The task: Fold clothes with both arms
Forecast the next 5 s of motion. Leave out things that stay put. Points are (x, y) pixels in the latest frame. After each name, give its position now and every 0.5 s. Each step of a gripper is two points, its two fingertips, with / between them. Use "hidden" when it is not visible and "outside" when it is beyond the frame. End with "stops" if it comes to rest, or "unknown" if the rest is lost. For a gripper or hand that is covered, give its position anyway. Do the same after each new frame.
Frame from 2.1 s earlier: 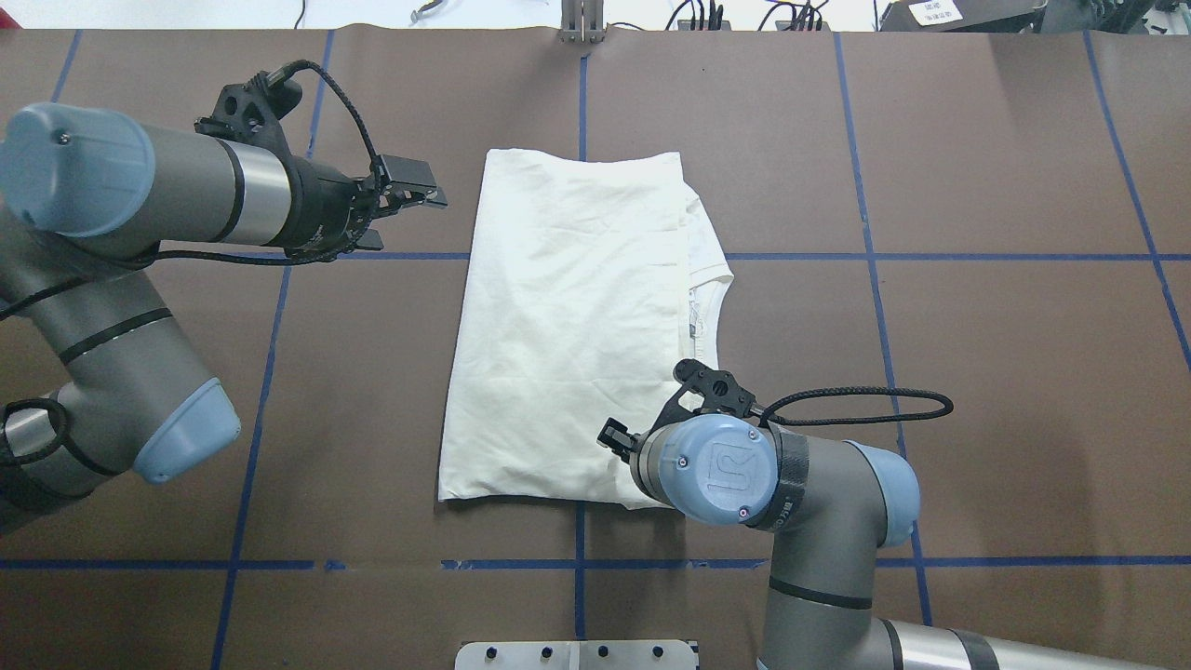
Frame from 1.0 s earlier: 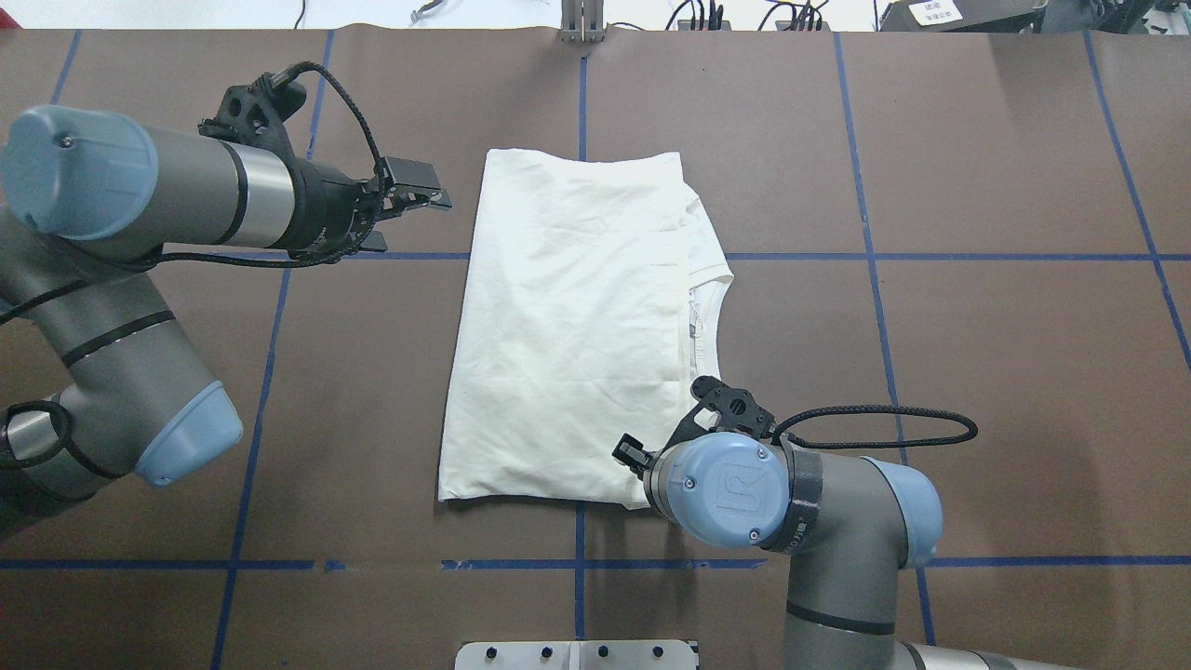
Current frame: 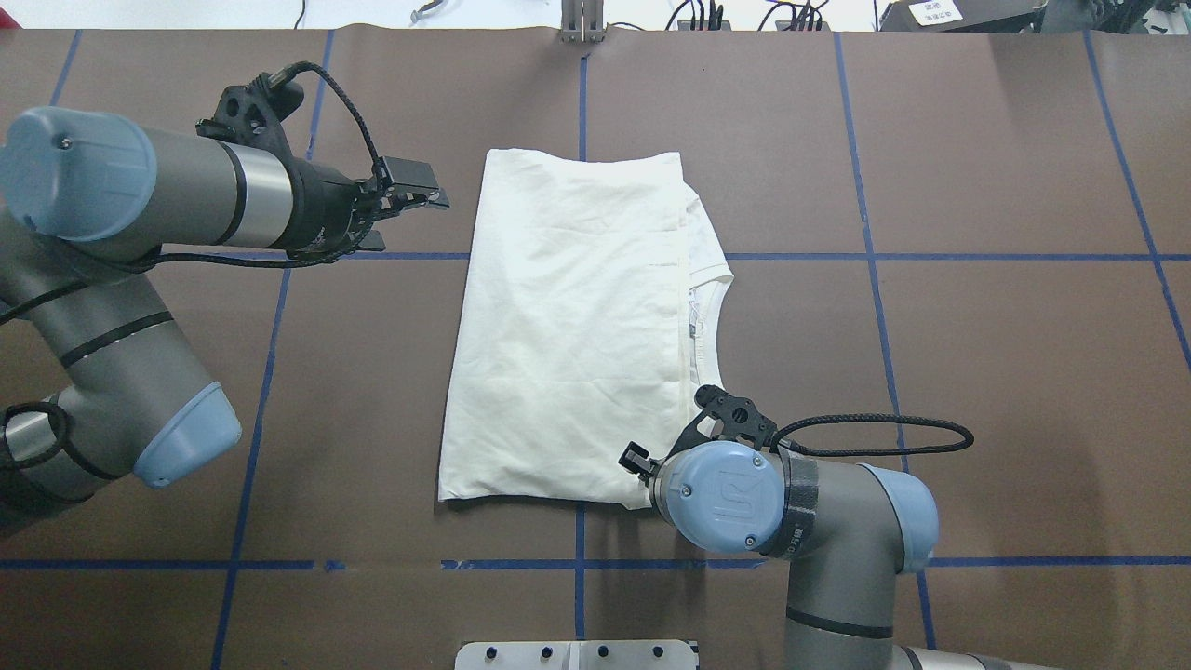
white T-shirt: (579, 331) (579, 331) (579, 331) (580, 334) (588, 341) (600, 350) (601, 352) (601, 352) (603, 352) (593, 383) (581, 412)
robot's left gripper: (385, 240)/(443, 201) (385, 240)/(443, 201) (379, 243)/(437, 204) (374, 245)/(432, 207) (398, 309)/(455, 266) (433, 450)/(490, 407) (451, 522)/(503, 487) (454, 543)/(501, 512) (478, 521)/(479, 520) (479, 554)/(481, 553) (473, 617)/(474, 615)
robot's right gripper: (647, 473)/(689, 501) (658, 478)/(691, 500) (670, 486)/(683, 495) (672, 486)/(675, 488) (680, 487)/(683, 489) (696, 496)/(699, 498) (697, 499)/(700, 501) (696, 500)/(699, 502) (703, 500)/(706, 502) (696, 508)/(700, 510) (712, 546)/(715, 548)

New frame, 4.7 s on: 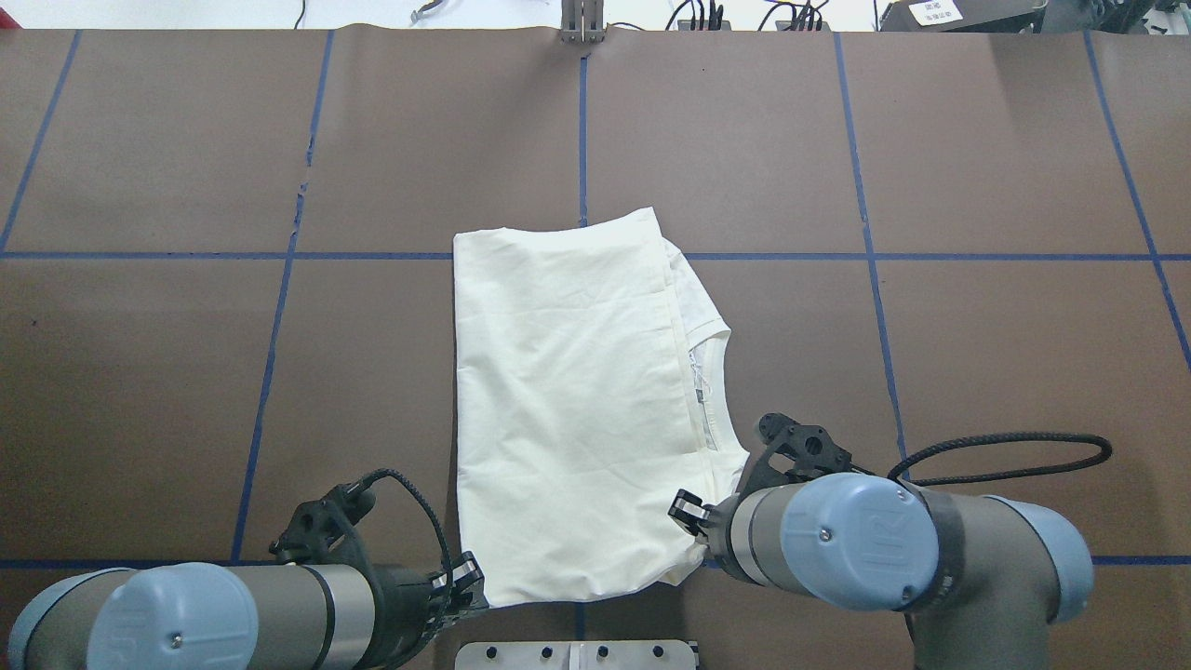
white T-shirt: (584, 409) (579, 414) (584, 384) (591, 347) (585, 337) (580, 328) stops
robot's left gripper: (482, 592)/(484, 591) (462, 597)/(464, 595) (471, 444)/(472, 443) (471, 341)/(473, 340) (454, 287)/(455, 286) (456, 274)/(457, 273) (433, 256)/(468, 235) (426, 256)/(481, 220) (423, 246)/(479, 208) (422, 246)/(478, 208) (444, 269)/(499, 230)
robot's right gripper: (700, 528)/(703, 530) (707, 526)/(711, 528) (692, 391)/(695, 393) (679, 303)/(682, 305) (656, 266)/(659, 267) (655, 255)/(658, 257) (642, 208)/(679, 229) (613, 247)/(659, 271) (618, 293)/(623, 295) (634, 247)/(634, 247) (687, 154)/(687, 154)

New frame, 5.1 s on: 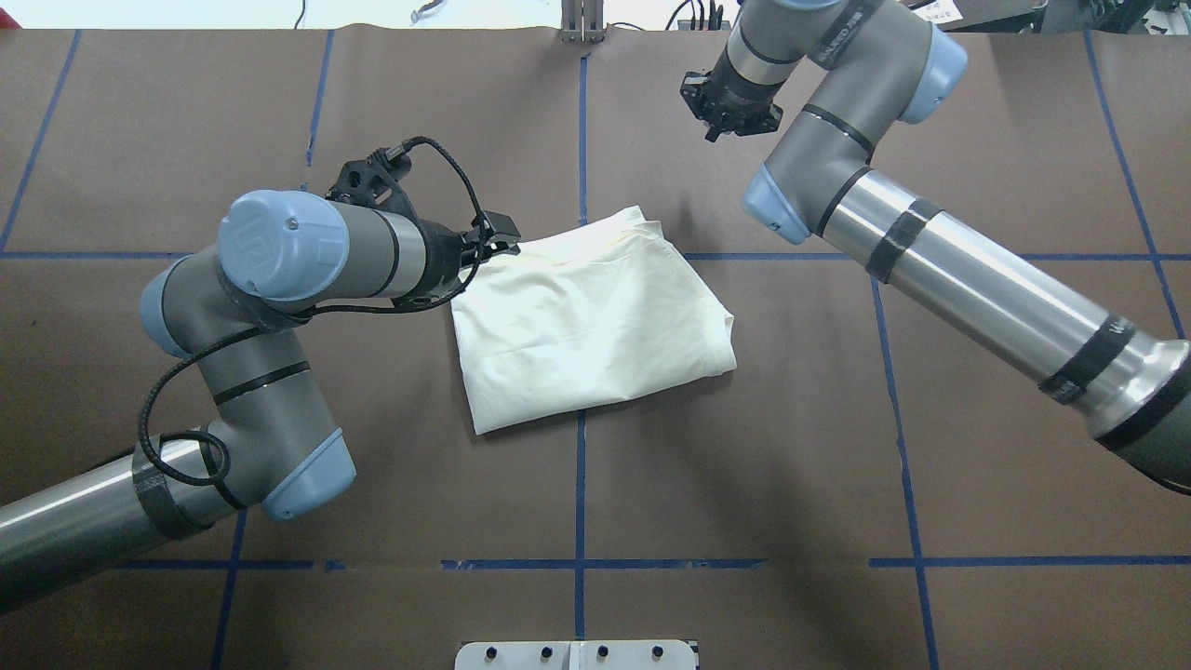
robot's left gripper: (457, 280)/(512, 241) (545, 282)/(557, 276) (571, 286)/(571, 286) (549, 258)/(550, 258) (510, 195)/(511, 195) (419, 177)/(419, 177) (169, 144)/(169, 144) outside outside outside outside
robot's right gripper: (706, 139)/(706, 139) (790, 138)/(790, 138) (813, 144)/(813, 144) (814, 146)/(814, 146) (813, 148)/(813, 148) (879, 137)/(879, 137) (1064, 124)/(1064, 124) outside outside outside outside

